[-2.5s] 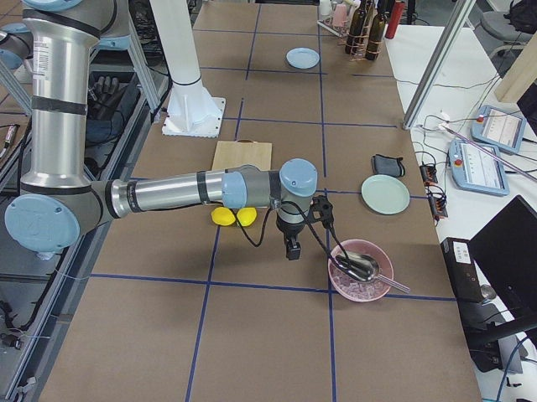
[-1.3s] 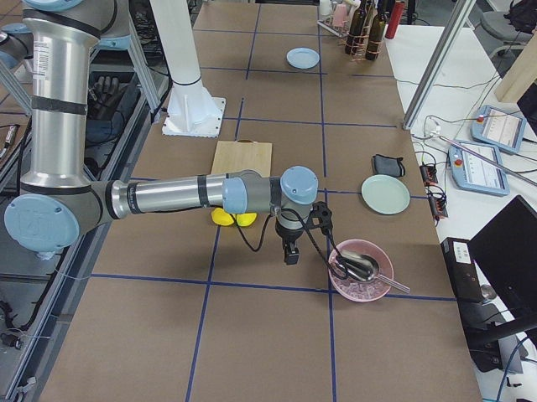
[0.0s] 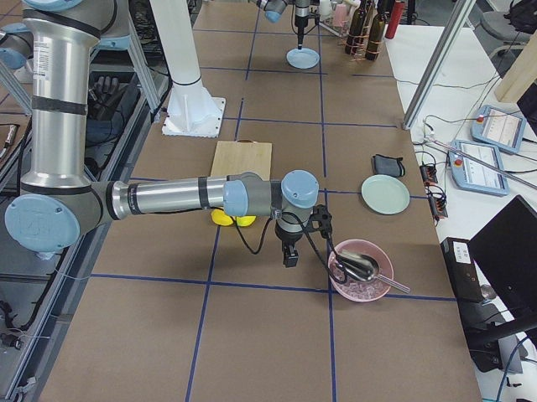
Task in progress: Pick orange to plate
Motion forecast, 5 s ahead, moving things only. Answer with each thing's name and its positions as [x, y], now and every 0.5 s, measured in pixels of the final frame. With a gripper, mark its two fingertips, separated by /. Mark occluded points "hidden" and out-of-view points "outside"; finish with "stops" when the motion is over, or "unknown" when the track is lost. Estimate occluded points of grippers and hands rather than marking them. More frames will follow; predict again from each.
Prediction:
light blue plate: [303, 58] [301, 58] [299, 58] [294, 76] [289, 95] [288, 105] [288, 113] [288, 120] stops
robot's left gripper: [297, 44]/[297, 51] [296, 47]/[295, 54] [295, 52]/[295, 53] [298, 54]/[298, 54] [288, 85]/[288, 85] [276, 104]/[277, 104] [282, 109]/[282, 109] [282, 110]/[282, 110] [282, 103]/[285, 107] stops
robot's right gripper: [282, 235]/[287, 262] [282, 234]/[287, 261] [282, 234]/[287, 261] [283, 232]/[288, 259] [284, 223]/[290, 250] [283, 220]/[289, 246] [283, 218]/[289, 245] [283, 215]/[290, 241] [288, 196]/[291, 219] [297, 175]/[298, 195] [300, 176]/[302, 194]

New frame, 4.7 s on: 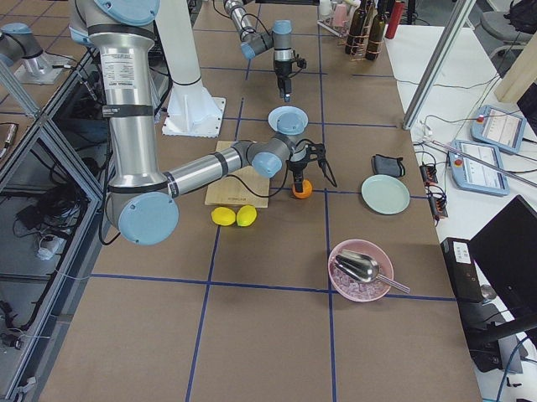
orange fruit: [302, 189] [302, 189] [302, 189] [300, 165] [297, 139] [292, 122] [286, 113] [286, 116] stops
robot's left gripper: [281, 100]/[285, 104] [281, 100]/[285, 104] [280, 95]/[284, 98] [283, 81]/[286, 84] [291, 61]/[290, 65] [295, 45]/[292, 50] [295, 41]/[291, 46] [295, 41]/[291, 46] [295, 41]/[291, 46] [294, 41]/[290, 46] [295, 35]/[289, 40]
robot's right gripper: [299, 173]/[300, 192] [301, 178]/[302, 196] [302, 179]/[303, 197] [303, 180]/[303, 196] [303, 143]/[301, 158] [291, 110]/[288, 124] [289, 109]/[285, 121] [288, 112]/[284, 124] [288, 112]/[284, 125] [288, 105]/[283, 120] [287, 105]/[282, 122]

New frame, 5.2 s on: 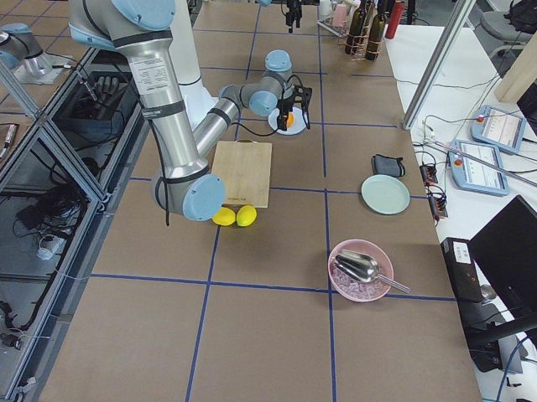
robot's left gripper: [295, 29]/[289, 34] [298, 9]/[291, 15] outside/[295, 0] outside outside outside stops
robot's right gripper: [290, 114]/[285, 131] [295, 157]/[295, 178] [294, 198]/[298, 222] [282, 227]/[291, 255] [278, 233]/[286, 261] [274, 235]/[281, 263] stops

